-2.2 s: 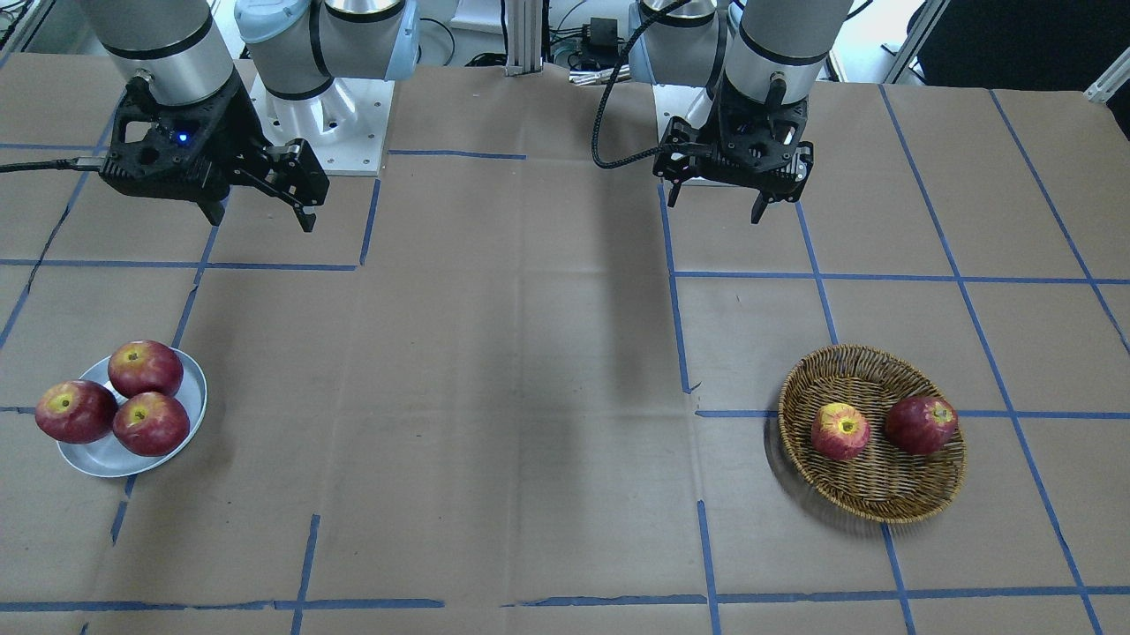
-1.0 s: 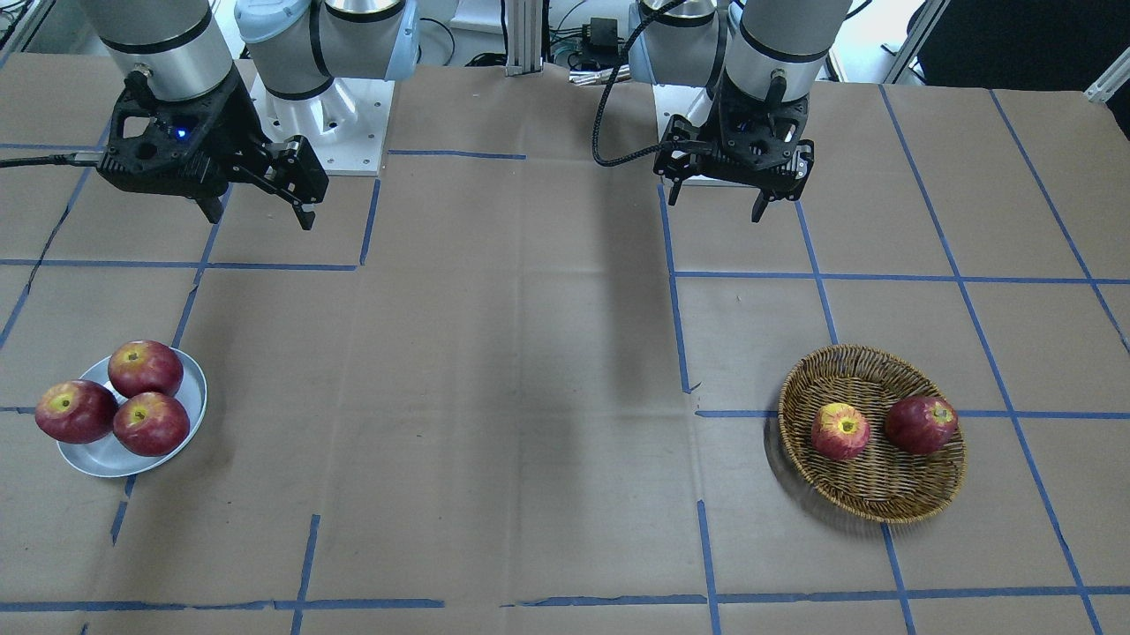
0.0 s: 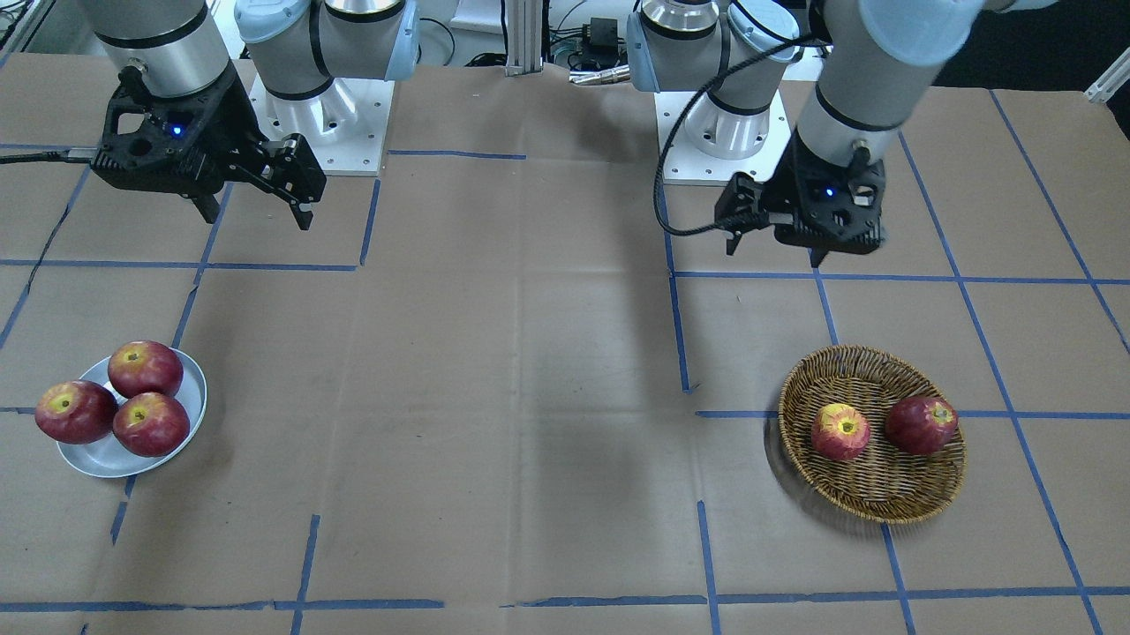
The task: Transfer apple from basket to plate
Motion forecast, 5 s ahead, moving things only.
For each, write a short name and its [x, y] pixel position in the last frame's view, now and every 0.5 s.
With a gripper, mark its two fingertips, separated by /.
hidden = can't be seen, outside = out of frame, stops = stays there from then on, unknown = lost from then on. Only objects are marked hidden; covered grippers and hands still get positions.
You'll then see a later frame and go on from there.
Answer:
red-yellow apple: [840, 430] [840, 430] [840, 430] [840, 430] [842, 431] [846, 432] [740, 430] [628, 428] [523, 422] [508, 420] [508, 419]
robot's left gripper: [817, 275]/[741, 263] [857, 390]/[784, 372] [890, 431]/[823, 410] [877, 444]/[814, 423] [865, 452]/[809, 434] [858, 448]/[822, 437] [753, 438]/[713, 432] [595, 441]/[557, 438] [529, 451]/[492, 447] [520, 442]/[484, 437] [526, 434]/[489, 430]
robot's right gripper: [304, 223]/[219, 217] [305, 222]/[219, 216] [305, 223]/[220, 217] [300, 231]/[214, 224] [295, 236]/[208, 228] [291, 234]/[206, 220] [300, 212]/[214, 200] [316, 218]/[236, 207] [314, 224]/[234, 213] [313, 234]/[232, 223] [314, 245]/[232, 235]

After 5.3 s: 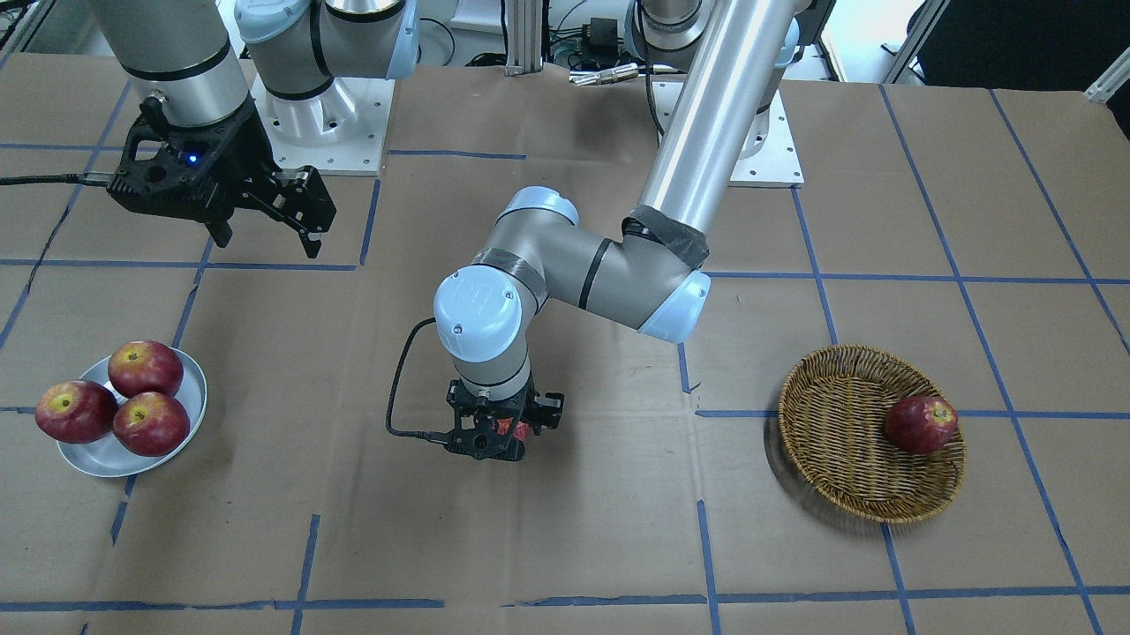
red-yellow apple: [508, 418] [508, 418] [508, 418] [508, 418] [508, 418] [508, 418] hidden hidden hidden [325, 407] [132, 391]
robot's left gripper: [540, 428]/[484, 421] [576, 398]/[504, 392] [654, 298]/[570, 289] [758, 222]/[666, 206] [781, 201]/[696, 189] [791, 199]/[707, 189] [788, 196]/[705, 189] [785, 192]/[703, 184] [783, 182]/[702, 175] stops
robot's right gripper: [311, 254]/[229, 244] [310, 256]/[228, 246] [310, 259]/[228, 249] [339, 292]/[255, 283] [442, 354]/[362, 347] [518, 411]/[447, 404] [542, 431]/[477, 427] [532, 429]/[476, 425] [512, 430]/[476, 427] [377, 418]/[335, 417] [179, 403]/[132, 407]

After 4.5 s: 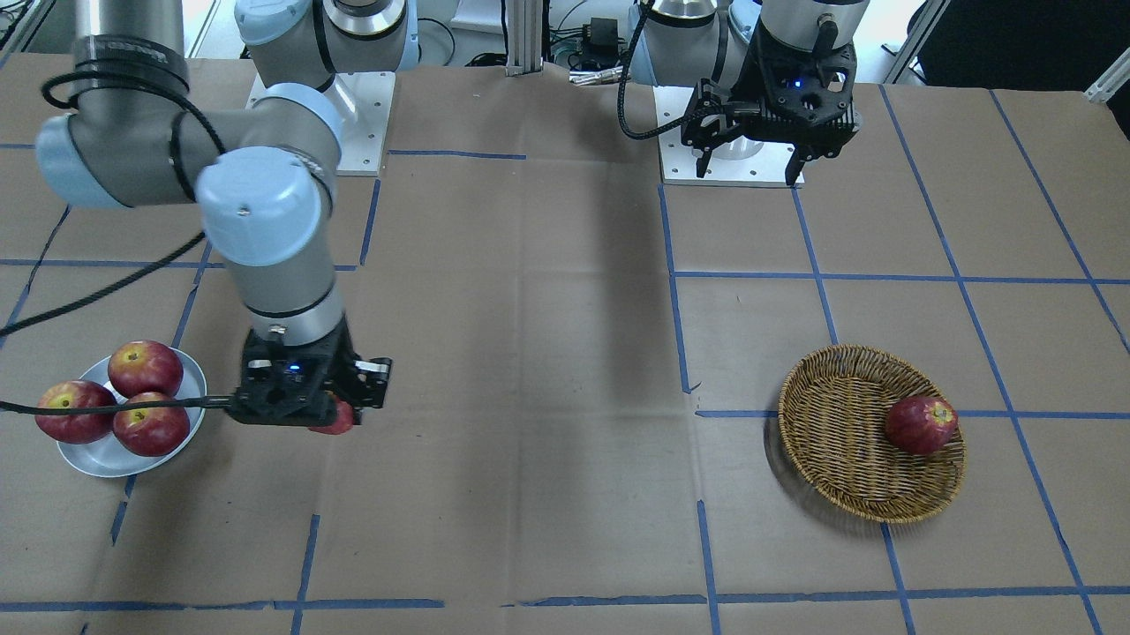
red-yellow apple: [328, 407] [135, 392] [84, 383] [80, 382] [85, 383] [90, 384] stops
robot's right gripper: [381, 419]/[339, 417] [182, 404]/[135, 407] [112, 389]/[67, 395] [116, 391]/[72, 397] [121, 393]/[72, 400] [119, 390]/[37, 400] [116, 389]/[26, 398] [229, 314]/[144, 315] [300, 245]/[217, 245] [311, 239]/[226, 236] [310, 241]/[225, 239]

